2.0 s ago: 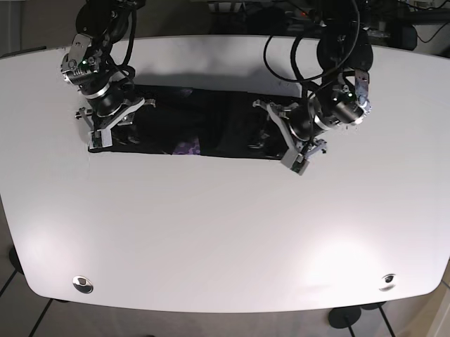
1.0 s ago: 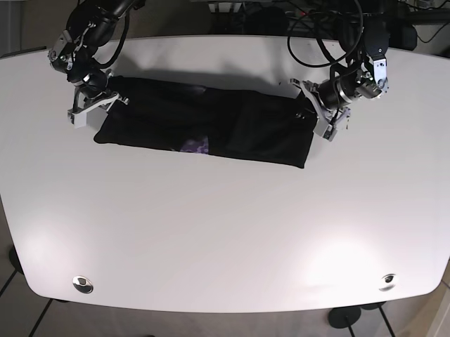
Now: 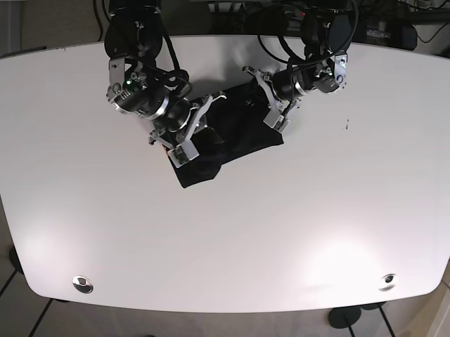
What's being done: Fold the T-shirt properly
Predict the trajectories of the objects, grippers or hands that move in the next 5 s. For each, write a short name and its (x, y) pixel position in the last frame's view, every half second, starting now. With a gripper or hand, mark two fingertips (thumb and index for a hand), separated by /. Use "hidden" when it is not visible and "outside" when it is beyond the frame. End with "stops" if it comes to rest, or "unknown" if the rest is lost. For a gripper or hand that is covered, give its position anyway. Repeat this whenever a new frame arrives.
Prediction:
black printed T-shirt: (222, 132) (224, 135) (228, 136) (229, 136) (229, 136) (230, 140) (230, 143) (236, 146) (245, 149) (255, 152) (305, 143)
robot's left gripper: (245, 107)/(244, 106) (246, 111)/(244, 110) (336, 126)/(334, 126) (395, 120)/(393, 119) (316, 132)/(312, 129) (244, 119)/(234, 110) (288, 127)/(277, 119) (287, 140)/(276, 133) (300, 211)/(290, 206) (281, 194)/(247, 186) (341, 173)/(314, 164)
robot's right gripper: (218, 142)/(214, 144) (250, 128)/(246, 130) (268, 126)/(244, 143) (280, 140)/(256, 155) (263, 178)/(253, 182) (210, 171)/(207, 172) (189, 188)/(186, 188) (180, 170)/(177, 171) (204, 131)/(202, 132) (210, 133)/(208, 134) (196, 145)/(194, 146)

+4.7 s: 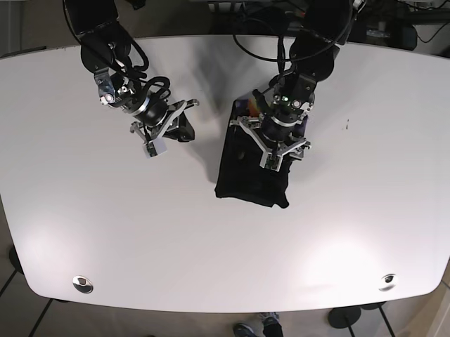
black printed T-shirt: (259, 153) (336, 136) (414, 119) (445, 112) (445, 112) (445, 112) (445, 112) (444, 126) (437, 213) hidden hidden
dark blue T-shirt: hidden hidden hidden hidden (209, 230) (209, 230) (212, 203) (220, 168) (223, 153) (223, 149) (226, 147)
human hand: outside outside outside outside outside outside (443, 230)/(447, 211) (446, 211)/(448, 195) (441, 239)/(448, 232) outside outside
robot's left gripper: (280, 171)/(248, 162) (409, 164)/(384, 158) outside (435, 179)/(408, 165) (368, 176)/(336, 164) (366, 170)/(335, 157) (368, 170)/(336, 158) (366, 165)/(335, 153) (308, 147)/(279, 129) (264, 107)/(236, 88) (261, 82)/(245, 70)
robot's right gripper: (192, 139)/(189, 140) (196, 145)/(194, 146) (195, 144)/(192, 145) (191, 139)/(188, 140) (189, 146)/(186, 147) (180, 213)/(155, 209) (203, 153)/(202, 153) (240, 80)/(238, 81) (182, 179)/(151, 185) (162, 214)/(135, 211) (169, 210)/(167, 210)

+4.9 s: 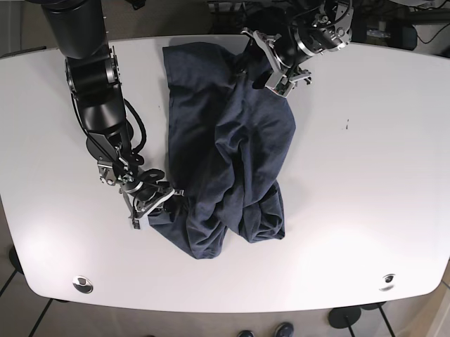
dark blue T-shirt: (225, 147) (229, 145) (233, 143) (237, 163) (241, 183) (245, 203) (257, 181) (270, 159) (273, 154) (263, 147) (242, 127)
robot's left gripper: (258, 88)/(241, 77) (289, 85)/(262, 72) (283, 89)/(280, 87) (364, 197)/(359, 195) outside (364, 181)/(360, 179) (379, 114)/(375, 113) (391, 114)/(387, 112) (391, 115)/(387, 113) (396, 132)/(392, 131) (385, 140)/(381, 138)
robot's right gripper: (169, 209)/(167, 209) (166, 206)/(164, 205) (178, 214)/(177, 214) (141, 319)/(138, 319) outside (108, 193)/(106, 193) (123, 112)/(121, 112) (145, 142)/(114, 139) (190, 163)/(162, 162) (152, 150)/(151, 150) (115, 92)/(112, 91)

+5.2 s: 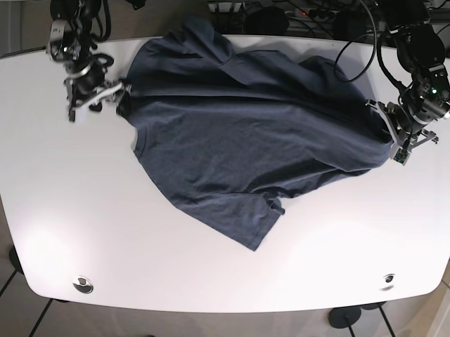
dark blue T-shirt: (246, 125) (246, 126) (247, 125) (254, 229) (260, 332) (244, 216) (234, 145) (234, 141) (234, 138) stops
robot's left gripper: (388, 145)/(384, 143) (387, 144)/(383, 142) (387, 145)/(383, 143) (375, 218)/(371, 216) outside (362, 154)/(358, 153) (394, 108)/(372, 99) (395, 157)/(372, 146) (393, 173)/(369, 165) (402, 187)/(378, 185) (397, 180)/(370, 187)
robot's right gripper: (124, 120)/(98, 114) (155, 172)/(128, 168) (170, 165)/(167, 165) (127, 222)/(124, 221) outside (112, 134)/(110, 134) (114, 91)/(111, 90) (124, 122)/(95, 120) (129, 159)/(103, 156) (120, 166)/(119, 166) (121, 166)/(119, 165)

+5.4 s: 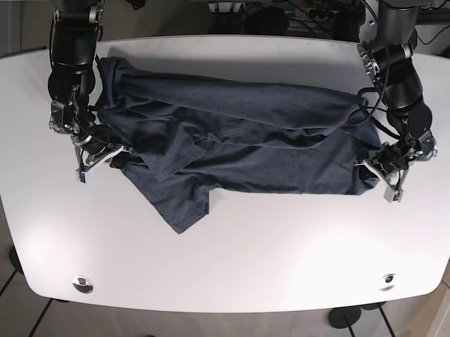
dark blue T-shirt: (233, 137) (255, 212) (277, 288) (281, 281) (280, 254) (279, 227) (264, 198) (249, 174) (248, 170) (248, 175) (254, 219)
robot's left gripper: (366, 181)/(366, 181) (384, 268)/(383, 268) outside (398, 166)/(397, 166) (403, 156)/(402, 156) (404, 155)/(403, 155) (411, 143)/(410, 143) (410, 143)/(409, 143) (406, 143)/(405, 143) (407, 144)/(406, 144) (379, 261)/(379, 261)
robot's right gripper: (121, 166)/(120, 166) (102, 250)/(101, 250) outside (103, 147)/(101, 147) (163, 180)/(136, 186) (165, 189)/(163, 189) (136, 120)/(133, 120) (139, 114)/(110, 111) (156, 110)/(132, 104) (139, 104)/(137, 104) (119, 204)/(117, 203)

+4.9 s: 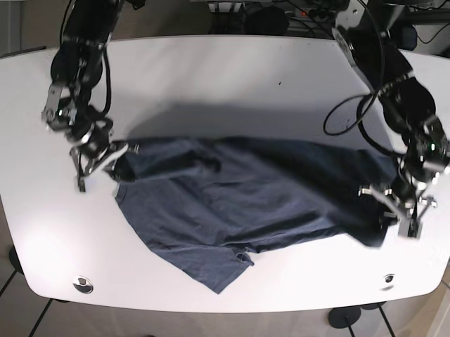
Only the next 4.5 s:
dark blue T-shirt: (249, 198) (274, 305) (236, 247) (241, 213) (245, 178) (249, 150) (249, 149) (248, 148) (250, 147) (247, 155)
robot's left gripper: (382, 236)/(381, 236) outside (417, 251)/(416, 251) (406, 124)/(405, 124) (416, 106)/(415, 106) (410, 107)/(410, 107) (410, 107)/(410, 107) (415, 104)/(415, 104) (419, 106)/(418, 106) (417, 150)/(417, 150)
robot's right gripper: (124, 181)/(123, 181) outside (94, 203)/(92, 203) (122, 101)/(120, 101) (128, 81)/(117, 80) (161, 69)/(141, 71) (169, 62)/(166, 62) (168, 66)/(154, 68) (162, 73)/(161, 74) (142, 99)/(141, 99)

